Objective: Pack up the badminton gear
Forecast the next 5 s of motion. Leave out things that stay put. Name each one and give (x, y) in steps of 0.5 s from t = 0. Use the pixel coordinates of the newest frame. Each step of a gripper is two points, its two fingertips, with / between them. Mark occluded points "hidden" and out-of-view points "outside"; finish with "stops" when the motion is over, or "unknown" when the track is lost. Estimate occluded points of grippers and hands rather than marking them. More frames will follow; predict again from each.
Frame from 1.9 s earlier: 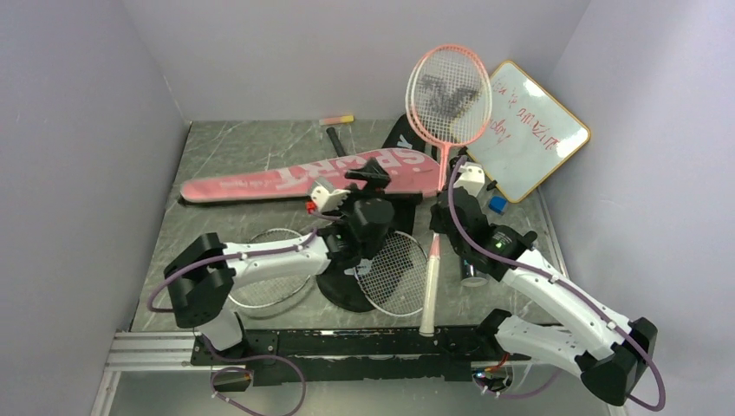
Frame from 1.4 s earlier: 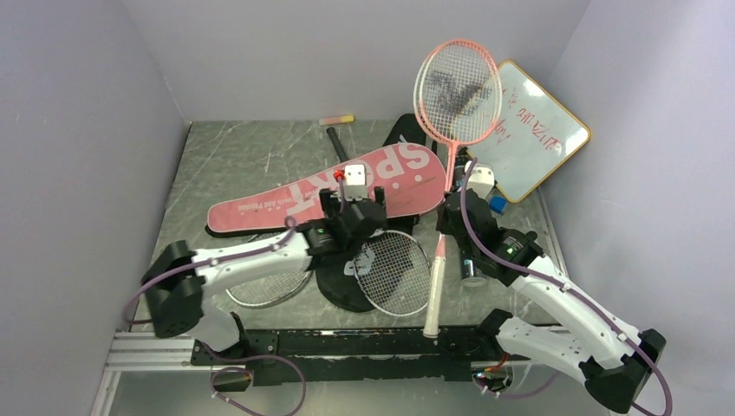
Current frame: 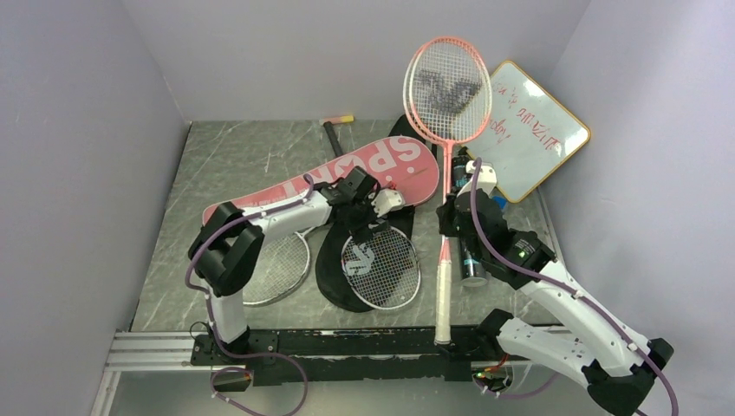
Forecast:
pink racket bag: (340, 186) (340, 185) (333, 186) (311, 186) (311, 199) (324, 219) (324, 219) (326, 218) (327, 214) (327, 208) (330, 215)
pink badminton racket: (448, 172) (443, 171) (440, 173) (438, 173) (438, 175) (437, 189) (435, 212) (432, 216) stops
pink badminton racket: (447, 174) (442, 173) (439, 174) (437, 174) (436, 176) (436, 190) (433, 214) (431, 217) stops
robot's left gripper: (357, 213)/(368, 239) (348, 198)/(358, 222) (336, 208)/(341, 221) (325, 192)/(325, 192) (310, 174)/(310, 175) (344, 222)/(366, 232) (329, 222)/(350, 237) (317, 244)/(333, 255) (328, 249)/(328, 249) (341, 221)/(341, 221) (342, 220)/(352, 221)
robot's right gripper: (442, 209)/(443, 209) (438, 207)/(439, 207) (435, 207)/(436, 207) (435, 207)/(435, 207) (434, 208)/(435, 208) (432, 219)/(432, 219) (430, 239)/(431, 239) stops

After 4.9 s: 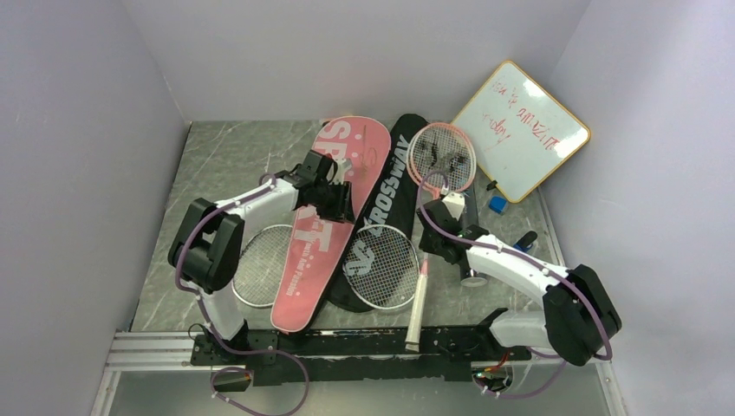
pink badminton racket: (432, 221) (432, 221) (432, 221) (429, 223) (425, 225) (424, 225) (426, 226) (428, 242) (410, 248) (385, 249) (369, 239)
robot's left gripper: (345, 222)/(355, 223) (343, 224)/(360, 230) (340, 227)/(354, 233) (347, 231)/(348, 231) (352, 219)/(352, 219) (347, 214)/(347, 214) (344, 208)/(344, 208) (334, 199)/(334, 199) (331, 194)/(331, 194) (338, 199)/(338, 199) (345, 208)/(345, 208)
robot's right gripper: (427, 241)/(428, 241) (426, 241)/(427, 241) (425, 241)/(427, 241) (424, 243)/(427, 243) (423, 242)/(424, 242) (422, 241)/(423, 241) (427, 237)/(427, 237) (432, 256)/(432, 257) (416, 274)/(416, 274) (391, 279)/(392, 279) (370, 247)/(370, 247)

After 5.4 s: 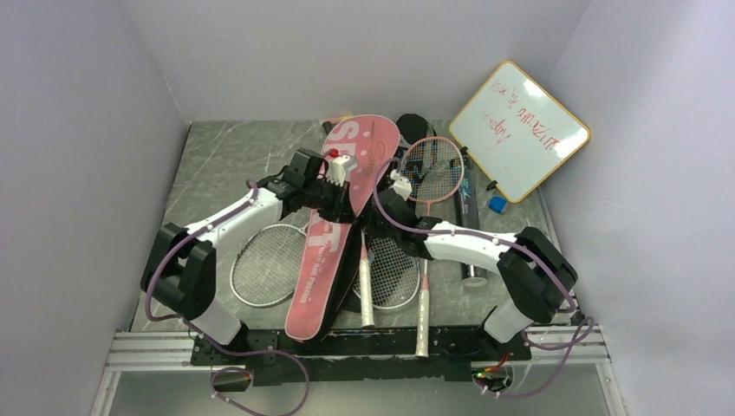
pink racket bag: (342, 216) (342, 215) (334, 215) (332, 215) (331, 214) (337, 216) (349, 221) (356, 223) (363, 224) (358, 224) (355, 224)
pink badminton racket: (363, 221) (366, 219) (362, 214) (361, 216) (359, 216) (358, 216) (361, 219) (368, 221) (382, 233) stops
robot's left gripper: (357, 222)/(357, 222) (356, 230)/(367, 238) (322, 221)/(347, 239) (323, 237)/(345, 254) (325, 249)/(333, 255) (348, 249)/(348, 249) (369, 252)/(369, 252) (379, 244)/(379, 244) (378, 239)/(378, 239) (359, 257)/(359, 257) (358, 258)/(358, 258)
robot's right gripper: (363, 221)/(363, 221) (367, 215)/(367, 215) (359, 218)/(360, 219) (358, 220)/(358, 220) (358, 220)/(358, 220) (359, 219)/(359, 219) (363, 223)/(363, 223) (371, 218)/(371, 218) (371, 218)/(377, 222) (380, 225)/(391, 229) (394, 265)/(410, 266)

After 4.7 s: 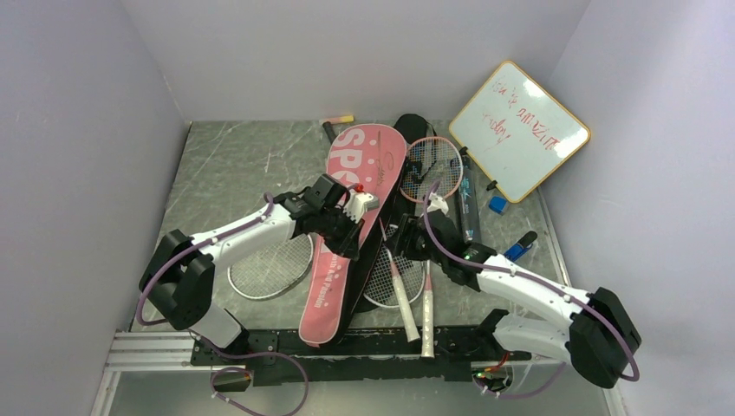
pink racket bag: (355, 224) (355, 224) (355, 224) (355, 223) (362, 221) (378, 211) (413, 199) (455, 180) (422, 178) (370, 185) (346, 190)
pink badminton racket: (385, 233) (385, 233) (379, 231) (371, 228) (371, 226) (378, 215) (409, 205) (445, 188) (415, 185) (367, 189) (344, 193)
robot's left gripper: (358, 258)/(358, 258) (358, 258)/(358, 258) (357, 263)/(357, 263) (366, 261)/(366, 261) (383, 253)/(383, 253) (392, 251)/(392, 251) (403, 251)/(403, 251) (404, 259)/(404, 259) (375, 242)/(375, 242) (354, 237)/(354, 237) (341, 229)/(341, 229)
robot's right gripper: (387, 243)/(402, 245) (393, 283)/(410, 282) (395, 291)/(401, 290) (378, 284)/(384, 285) (371, 282)/(377, 283) (380, 275)/(385, 277) (371, 270)/(376, 273) (373, 259)/(377, 261) (351, 250)/(357, 253) (334, 260)/(340, 262) (331, 257)/(341, 258)

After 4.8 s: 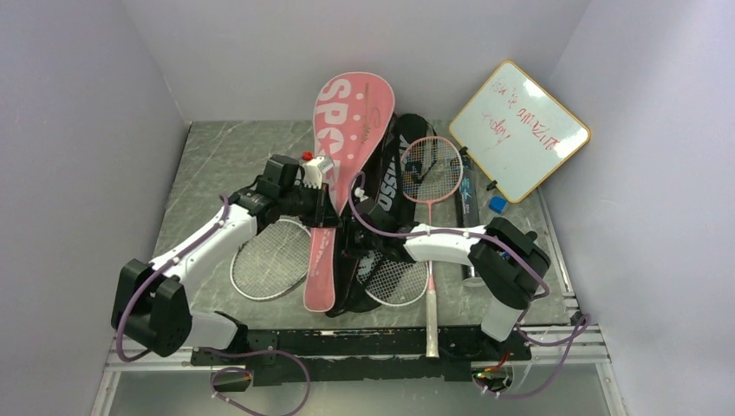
pink racket bag: (346, 182) (348, 208) (334, 210) stops
pink badminton racket: (343, 185) (347, 209) (333, 210) stops
pink badminton racket: (431, 230) (432, 230) (432, 230) (432, 229) (433, 229) (435, 216) (418, 247) (421, 266) (426, 273) (401, 270) (374, 254)
robot's left gripper: (342, 225)/(342, 225) (347, 231)/(348, 231) (331, 241)/(332, 241) stops
robot's right gripper: (327, 253)/(334, 254) (342, 258)/(360, 259) (368, 231)/(382, 232) (420, 230)/(435, 234) (430, 235)/(436, 237) (440, 219)/(441, 220) (414, 253)/(415, 253) (419, 266)/(419, 266) (425, 273)/(425, 273) (400, 271)/(401, 271) (371, 254)/(372, 254)

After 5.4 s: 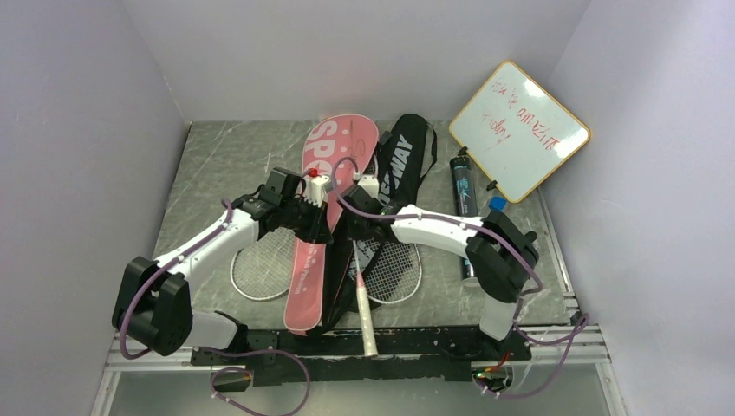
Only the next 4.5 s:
pink racket bag: (332, 213) (333, 213) (333, 214) (333, 214) (333, 214) (335, 215) (362, 217) (361, 222) (355, 227) (355, 228)
pink badminton racket: (354, 236) (347, 222) (340, 217) (339, 217) (337, 217) (338, 218) (360, 221) (358, 225) (352, 229) (351, 230)
white badminton racket: (303, 226) (303, 226) (303, 226) (303, 226) (303, 226) (303, 226) (303, 226) (298, 221) (293, 216) (293, 215)
robot's left gripper: (332, 241)/(333, 241) (333, 242)/(333, 242) (333, 243)/(333, 243) (333, 243)/(333, 243) (333, 244)/(334, 244) (339, 247)/(340, 248) (351, 243)/(351, 243) (336, 243)/(336, 244) (337, 259)/(337, 260) (336, 262)/(337, 262)
robot's right gripper: (354, 231)/(354, 231) (343, 209)/(354, 211) (350, 257)/(363, 256) (340, 307)/(353, 304) (332, 307)/(337, 307) (326, 304)/(330, 304) (327, 302)/(332, 302) (349, 264)/(366, 265) (405, 207)/(421, 214) (408, 212)/(415, 215)

